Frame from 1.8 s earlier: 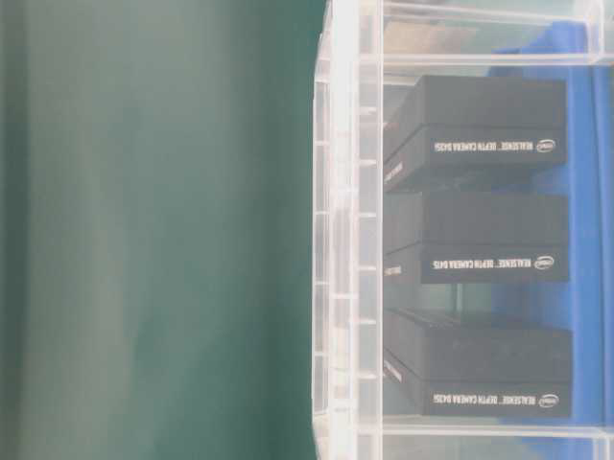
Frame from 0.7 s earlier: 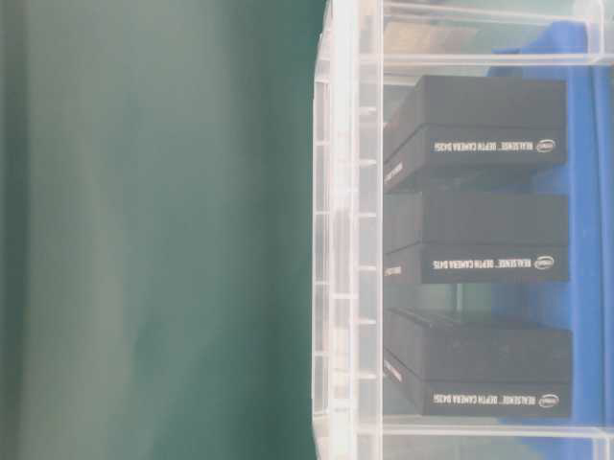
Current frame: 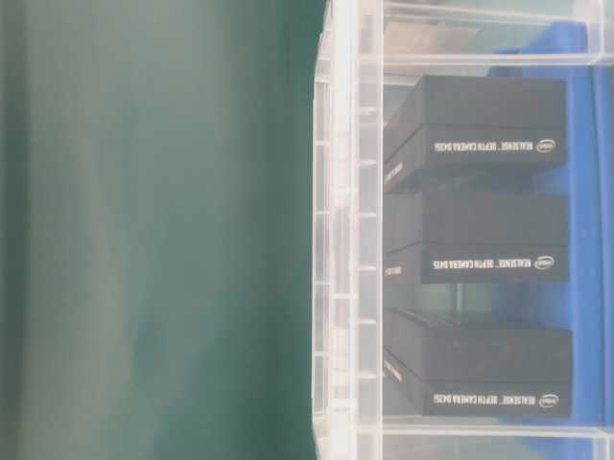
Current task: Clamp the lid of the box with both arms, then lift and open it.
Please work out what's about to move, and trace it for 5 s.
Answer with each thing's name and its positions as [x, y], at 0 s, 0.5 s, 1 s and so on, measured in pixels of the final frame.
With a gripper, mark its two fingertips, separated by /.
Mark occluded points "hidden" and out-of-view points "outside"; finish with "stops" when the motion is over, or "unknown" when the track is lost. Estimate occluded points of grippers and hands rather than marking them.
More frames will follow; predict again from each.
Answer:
clear plastic box lid: [336, 244] [336, 244] [336, 244] [336, 244] [336, 244] [336, 244] [336, 244] [336, 245] [335, 246] [326, 247] [309, 247]
right gripper: outside outside outside outside outside outside [377, 6]/[377, 6] [384, 12]/[384, 12] [383, 15]/[383, 15] [374, 14]/[374, 14] [354, 11]/[354, 11]

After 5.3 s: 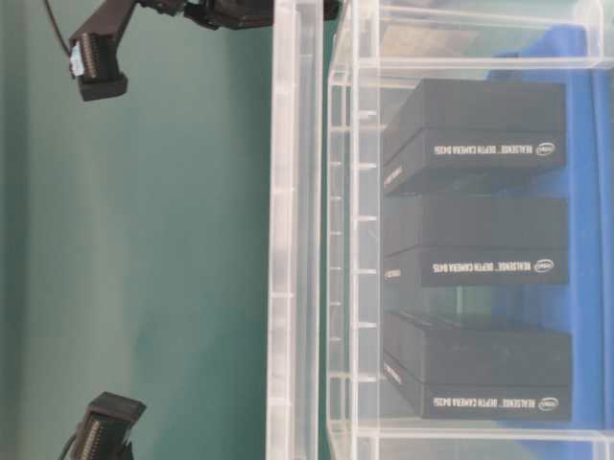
clear plastic box lid: [295, 245] [266, 242] [238, 240] [233, 239] [228, 238] [224, 238] [231, 238] [236, 242] [273, 243] [392, 242] [567, 244]
right gripper: [339, 11]/[339, 11] [317, 6]/[317, 6] [296, 2]/[296, 2] outside outside outside outside outside outside outside outside

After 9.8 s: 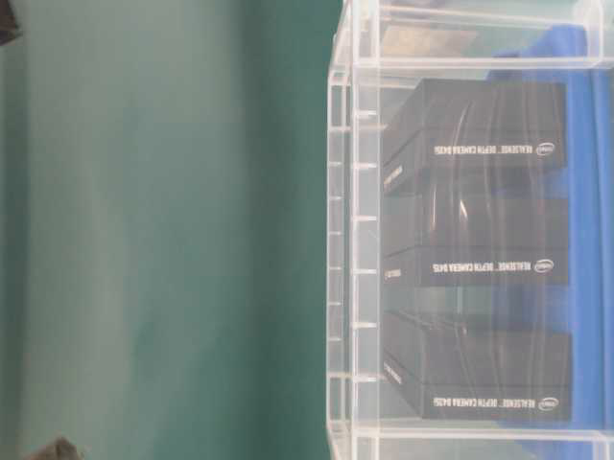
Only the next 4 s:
right gripper: [17, 34]/[11, 38] [18, 32]/[12, 35] [82, 16]/[77, 19] [140, 21]/[135, 24] [179, 29]/[174, 32] stops
left gripper: [73, 448]/[64, 441] [36, 440]/[26, 433] [28, 458]/[24, 457] outside outside outside outside outside outside

